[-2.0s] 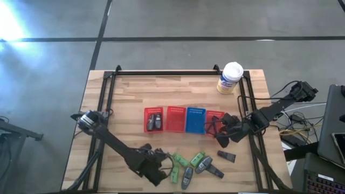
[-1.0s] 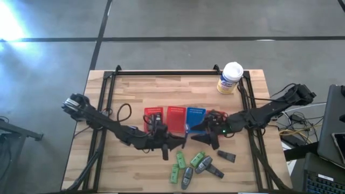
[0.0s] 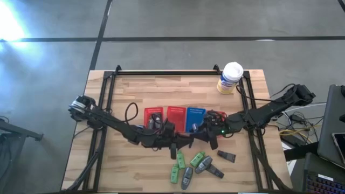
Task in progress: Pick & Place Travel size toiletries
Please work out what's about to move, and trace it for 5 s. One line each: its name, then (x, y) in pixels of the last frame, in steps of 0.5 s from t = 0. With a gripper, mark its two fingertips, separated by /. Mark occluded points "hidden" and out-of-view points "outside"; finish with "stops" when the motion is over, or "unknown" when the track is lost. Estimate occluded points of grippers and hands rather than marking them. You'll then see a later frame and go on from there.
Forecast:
dark disposable razor: (193, 135) (194, 132) (208, 125) hidden hidden hidden hidden hidden (212, 124) stops
robot's left gripper: (192, 137)/(193, 138) (191, 135)/(192, 138) (172, 126)/(176, 132) (163, 115)/(167, 120) (163, 113)/(166, 118) (164, 105)/(167, 110) (163, 105)/(167, 109) (164, 114)/(168, 117) (164, 127)/(168, 130) (171, 141)/(174, 144) (171, 160)/(175, 164)
robot's right gripper: (190, 135)/(190, 131) (190, 130)/(190, 130) (204, 124)/(204, 123) (212, 122)/(213, 122) (215, 122)/(219, 122) (209, 121)/(216, 121) (205, 123)/(213, 120) (208, 129)/(215, 125) (210, 136)/(216, 131) (215, 146)/(221, 139) (216, 149)/(223, 141)

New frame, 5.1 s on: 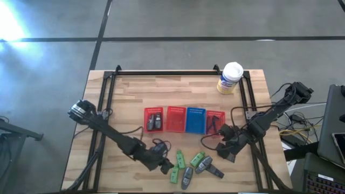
small green bottle: (175, 174) (175, 174) (175, 174) hidden hidden hidden (178, 122) hidden hidden (178, 119) (178, 119)
robot's left gripper: (171, 162)/(175, 166) (167, 164)/(172, 168) (169, 169)/(175, 173) (172, 172)/(178, 175) (161, 168)/(168, 172) (161, 165)/(165, 169) (173, 128)/(178, 131) (173, 120)/(178, 121) (172, 119)/(180, 121) (172, 140)/(180, 142) (166, 155)/(174, 159)
robot's right gripper: (216, 149)/(222, 141) (217, 150)/(224, 143) (218, 150)/(225, 142) (219, 152)/(225, 143) (220, 152)/(226, 143) (219, 150)/(225, 141) (216, 144)/(223, 136) (216, 142)/(224, 135) (217, 141)/(225, 134) (218, 141)/(225, 134) (224, 160)/(230, 150)

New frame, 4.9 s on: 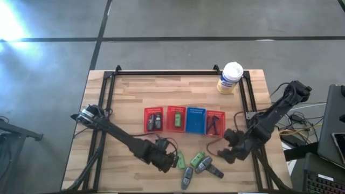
dark gray tube: (227, 156) (227, 156) hidden hidden hidden (201, 124) (191, 121) stops
robot's left gripper: (167, 154)/(174, 157) (166, 156)/(173, 161) (167, 156)/(174, 160) (167, 156)/(174, 160) (166, 152)/(173, 157) (158, 138)/(166, 143) (158, 133)/(165, 138) (159, 135)/(166, 140) (158, 139)/(165, 144) (159, 139)/(165, 146) (158, 141)/(163, 149)
robot's right gripper: (222, 155)/(229, 147) (227, 166)/(229, 153) (220, 158)/(223, 147) (220, 155)/(223, 147) (219, 154)/(220, 151) (200, 120)/(203, 119) (194, 112)/(198, 112) (212, 141)/(215, 135) (223, 173)/(226, 164) (219, 180)/(223, 171) (220, 176)/(222, 172)

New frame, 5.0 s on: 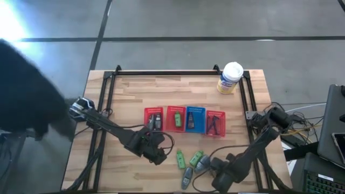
dark gray tube: (213, 170) (204, 136) (199, 122) (198, 121) (197, 121) hidden hidden hidden hidden hidden hidden
robot's right gripper: (220, 176)/(222, 172) (205, 145)/(209, 144) (197, 127)/(203, 127) (198, 133)/(205, 131) (197, 132)/(201, 130) (200, 131)/(202, 124) (198, 130)/(199, 124) (200, 128)/(200, 125) (200, 122)/(200, 121) (202, 128)/(202, 124) (201, 130)/(200, 123)

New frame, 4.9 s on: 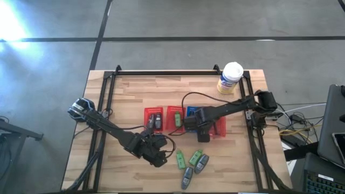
small green bottle: (181, 160) (181, 160) (181, 160) (181, 160) (181, 160) (181, 160) (181, 160) hidden hidden (174, 156) (173, 141)
robot's left gripper: (163, 141)/(167, 150) (163, 141)/(167, 150) (163, 141)/(167, 150) (163, 141)/(167, 150) (163, 143)/(166, 152) (167, 149)/(174, 154) (179, 154)/(187, 155) (176, 156)/(185, 158) (172, 160)/(181, 162) (174, 153)/(179, 155) (174, 112)/(179, 114)
robot's right gripper: (201, 130)/(200, 123) (201, 127)/(200, 124) (201, 122)/(202, 118) (194, 120)/(199, 119) (199, 129)/(206, 124) (224, 129)/(230, 122) (234, 121)/(240, 114) stops

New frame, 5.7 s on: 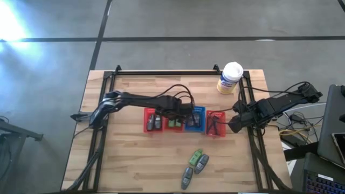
robot's left gripper: (171, 115)/(178, 117) (186, 136)/(193, 142) (193, 155)/(200, 161) (184, 150)/(191, 156) (195, 147)/(197, 156) (196, 147)/(194, 156) (192, 150)/(191, 158) (189, 143)/(192, 148) (177, 120)/(182, 122) (174, 118)/(180, 120) (185, 128)/(192, 135)

